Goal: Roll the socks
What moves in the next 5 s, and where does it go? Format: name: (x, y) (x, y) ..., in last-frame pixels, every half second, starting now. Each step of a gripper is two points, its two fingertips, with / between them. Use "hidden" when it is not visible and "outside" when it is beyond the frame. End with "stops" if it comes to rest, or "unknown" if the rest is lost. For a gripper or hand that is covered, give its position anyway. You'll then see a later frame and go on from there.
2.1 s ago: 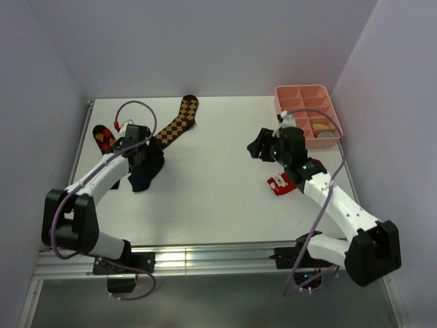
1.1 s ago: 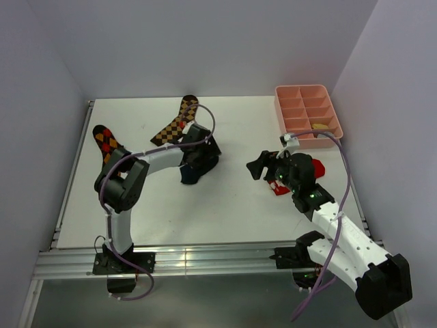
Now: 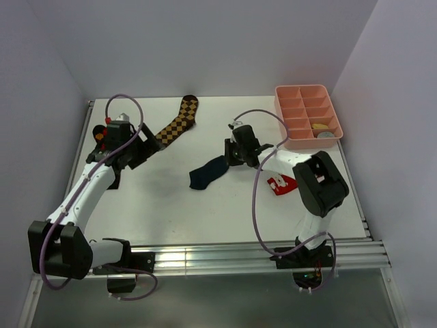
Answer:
robot's left gripper: (146, 159)/(164, 147) (147, 168)/(163, 157) (145, 169)/(163, 158) (145, 169)/(162, 158) (144, 170)/(161, 159) (155, 172)/(171, 161) (176, 180)/(190, 170) (188, 179)/(197, 170) (195, 176)/(195, 176) stops
robot's right gripper: (224, 161)/(227, 161) (222, 153)/(225, 152) (200, 169)/(209, 161) (197, 187)/(204, 177) (200, 181)/(200, 181) (196, 184)/(196, 184) (200, 181)/(200, 181) (201, 182)/(201, 182) (202, 183)/(202, 183) (205, 180)/(208, 180) (199, 182)/(206, 179)

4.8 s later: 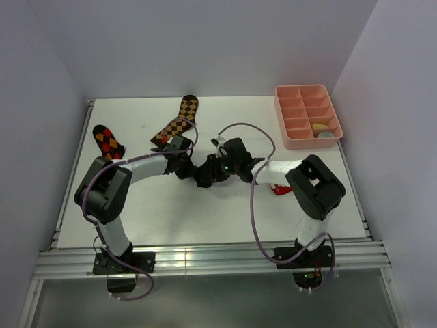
robot's left gripper: (195, 175)/(195, 175) (194, 175)/(194, 175) (195, 175)/(195, 175) (194, 174)/(194, 174) (193, 173)/(195, 172) (186, 172)/(195, 165) (191, 183)/(198, 176) (198, 180)/(201, 178) (202, 175)/(204, 174) (206, 175)/(208, 174) (209, 175)/(209, 174)
robot's right gripper: (201, 180)/(206, 179) (198, 185)/(205, 179) (195, 189)/(202, 182) (197, 184)/(199, 182) (199, 181)/(199, 181) (206, 184)/(206, 184) (208, 182)/(208, 182) (210, 184)/(210, 184) (211, 183)/(211, 183) (211, 183)/(211, 183) (213, 182)/(214, 182)

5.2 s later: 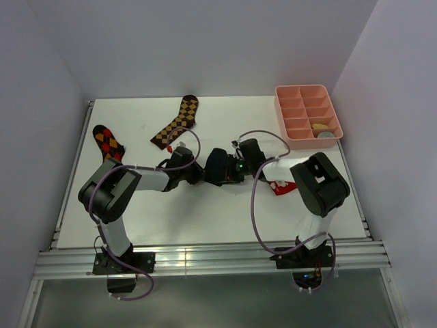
dark navy sock: (216, 167) (216, 166) (216, 166) (216, 166) (215, 167) (210, 170) (205, 176) stops
robot's left gripper: (209, 175)/(209, 175) (210, 174)/(210, 174) (211, 173)/(211, 173) (211, 173)/(211, 173) (210, 173)/(210, 173) (201, 171)/(204, 169) (181, 166)/(190, 157) (181, 185)/(189, 177) (185, 186)/(192, 179) (185, 187)/(192, 180) (184, 183)/(189, 179)
robot's right gripper: (216, 181)/(219, 182) (213, 182)/(218, 179) (212, 184)/(218, 179) (213, 182)/(219, 177) (212, 180)/(216, 177) (208, 183)/(208, 183) (201, 190)/(201, 190) (199, 191)/(199, 191) stops

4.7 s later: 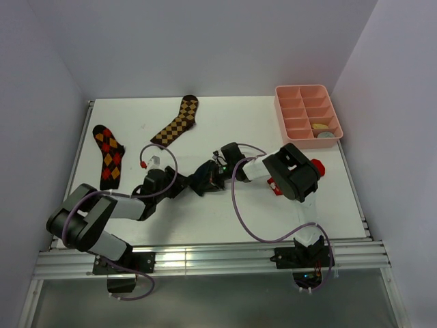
robot's left gripper: (185, 185)/(191, 179) (186, 182)/(190, 178) (190, 180)/(190, 180) (190, 177)/(190, 177) (189, 177)/(189, 177) (190, 177)/(190, 177) (190, 177)/(190, 177) (186, 178)/(190, 176) (179, 181)/(187, 174) (191, 183)/(197, 178) (197, 180)/(197, 180)
robot's right gripper: (197, 190)/(197, 190) (197, 190)/(197, 190) (197, 190)/(197, 190) (202, 183)/(206, 183) (197, 186)/(203, 182) (194, 187)/(200, 181) (194, 185)/(199, 180) (197, 185)/(197, 185) (200, 187)/(200, 187) (201, 190)/(201, 190) (202, 189)/(204, 189)

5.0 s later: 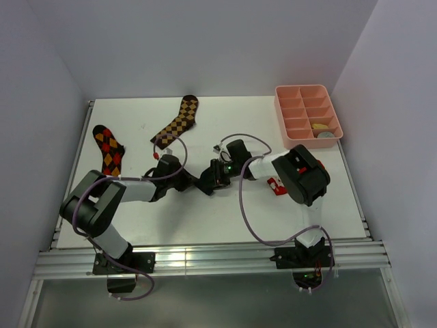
robot's left gripper: (197, 180)/(197, 180) (196, 180)/(196, 180) (196, 180)/(196, 180) (196, 179)/(196, 179) (193, 178)/(196, 176) (181, 181)/(191, 172) (191, 184)/(199, 177) (197, 182)/(200, 179) stops
robot's right gripper: (202, 188)/(205, 189) (205, 184)/(209, 182) (197, 188)/(204, 183) (197, 190)/(203, 185) (200, 186)/(200, 186) (203, 187)/(203, 187) (204, 188)/(204, 188) (204, 187)/(204, 187) (210, 181)/(215, 181) (200, 185)/(206, 180) (203, 191)/(207, 187)

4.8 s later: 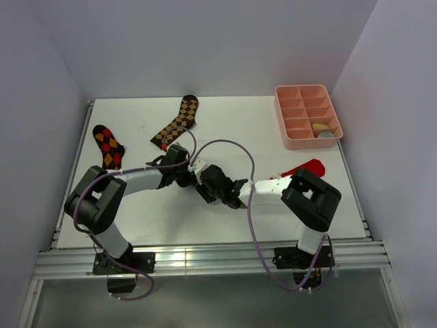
robot's left gripper: (198, 181)/(199, 180) (197, 181)/(201, 178) (188, 182)/(200, 174) (193, 181)/(202, 174) (198, 179)/(206, 173) (204, 177)/(204, 177) (202, 177)/(202, 177) (201, 178)/(201, 178) (201, 178)/(201, 178) (200, 178)/(201, 177) (194, 178)/(202, 172)
robot's right gripper: (202, 193)/(208, 186) (205, 188)/(205, 188) (208, 184)/(208, 184) (209, 187)/(209, 187) (210, 187)/(210, 187) (212, 185)/(214, 185) (206, 181)/(212, 177) (202, 190)/(209, 184) (206, 189)/(212, 184) (209, 186)/(209, 186) (211, 186)/(211, 186)

